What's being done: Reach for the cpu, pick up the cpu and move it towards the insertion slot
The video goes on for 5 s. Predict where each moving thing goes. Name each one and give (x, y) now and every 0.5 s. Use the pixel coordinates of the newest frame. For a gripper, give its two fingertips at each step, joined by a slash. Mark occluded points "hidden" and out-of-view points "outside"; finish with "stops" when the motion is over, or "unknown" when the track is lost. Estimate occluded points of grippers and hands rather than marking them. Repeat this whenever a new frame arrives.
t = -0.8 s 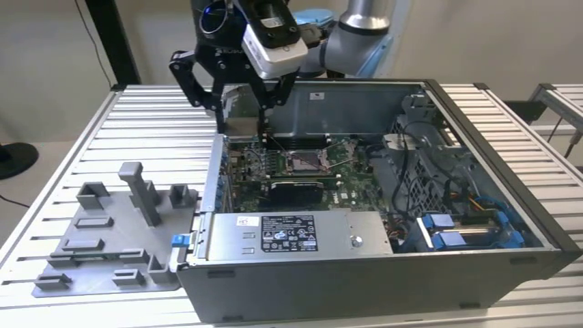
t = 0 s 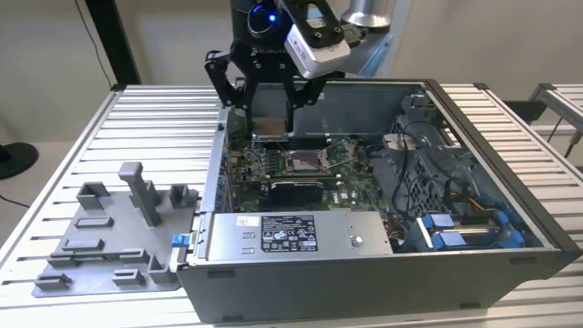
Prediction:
square metallic CPU: (269, 128) (286, 127) (303, 127) (312, 126) (320, 126) (328, 126) (332, 126) (331, 123) (330, 119) (328, 113) (325, 106)
gripper: (268, 130)/(268, 130) (285, 129)/(285, 129) (301, 129)/(301, 129) (316, 129)/(316, 129) (327, 128)/(327, 128) (329, 128)/(329, 128) (329, 128)/(329, 128) (329, 127)/(329, 127) (327, 122)/(327, 122) (325, 115)/(325, 115) (323, 108)/(323, 108)

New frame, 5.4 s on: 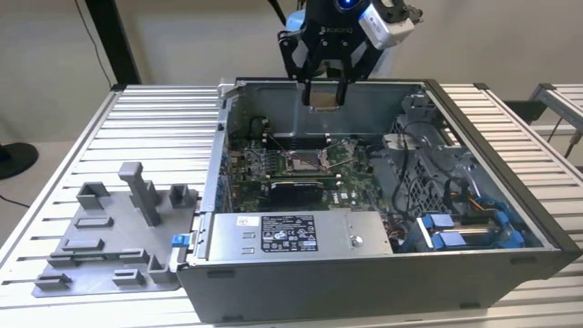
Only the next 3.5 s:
square metallic CPU: (323, 101) (321, 95) (319, 89) (317, 83) (316, 79) (315, 77) stops
gripper: (322, 103)/(322, 103) (320, 96)/(320, 96) (318, 90)/(318, 90) (316, 84)/(316, 84) (314, 80)/(314, 80) (313, 76)/(313, 76) stops

